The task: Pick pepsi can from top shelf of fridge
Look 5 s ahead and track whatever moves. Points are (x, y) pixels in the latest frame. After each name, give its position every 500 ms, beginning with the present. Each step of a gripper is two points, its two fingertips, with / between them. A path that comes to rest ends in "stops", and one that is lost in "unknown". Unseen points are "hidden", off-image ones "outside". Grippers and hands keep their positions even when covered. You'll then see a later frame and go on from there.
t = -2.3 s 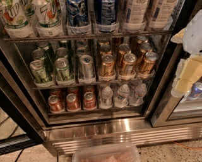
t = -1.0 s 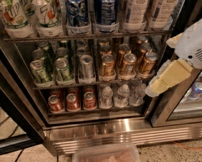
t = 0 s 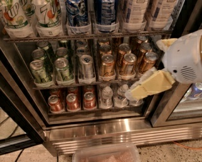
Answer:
robot gripper with yellow fingers: (127, 96)/(157, 43) (113, 86)/(153, 36) (98, 66)/(148, 24) (94, 50)/(151, 19) (93, 44)/(151, 18) (87, 40)/(144, 12) (83, 32)/(129, 7) (88, 32)/(127, 9) (93, 32)/(125, 10) (88, 33)/(127, 8) (84, 35)/(128, 6)

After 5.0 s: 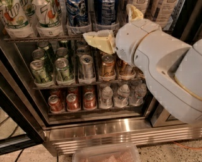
robot gripper with yellow fingers: (84, 35)/(128, 6) (87, 27)/(120, 7) (90, 24)/(118, 9) (93, 23)/(118, 10) (94, 23)/(120, 10) (94, 23)/(121, 10) (94, 23)/(121, 11) (95, 22)/(121, 11) (94, 22)/(122, 9) (92, 20)/(121, 8) (92, 19)/(121, 6)

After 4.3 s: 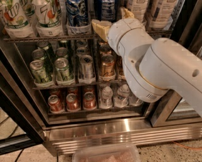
blue Pepsi can: (107, 13) (107, 12) (107, 11) (108, 9) (107, 8) (106, 8) (105, 7) (105, 5) (105, 4) (104, 6) (102, 11)
robot gripper with yellow fingers: (92, 21)/(122, 8) (92, 19)/(121, 7) (93, 16)/(121, 4) (95, 13)/(122, 2) (94, 12)/(120, 1) (93, 12)/(118, 1) (93, 11)/(118, 0) (93, 8)/(117, 0) (94, 3)/(119, 0) (94, 1)/(119, 0) (90, 8)/(116, 1)

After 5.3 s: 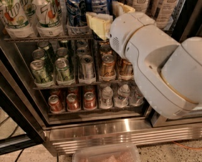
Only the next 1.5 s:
blue Pepsi can: (100, 15) (99, 25) (97, 28) (99, 44)
robot gripper with yellow fingers: (87, 14)/(114, 3) (86, 25)/(112, 12) (85, 29)/(110, 15) (86, 44)/(110, 31)

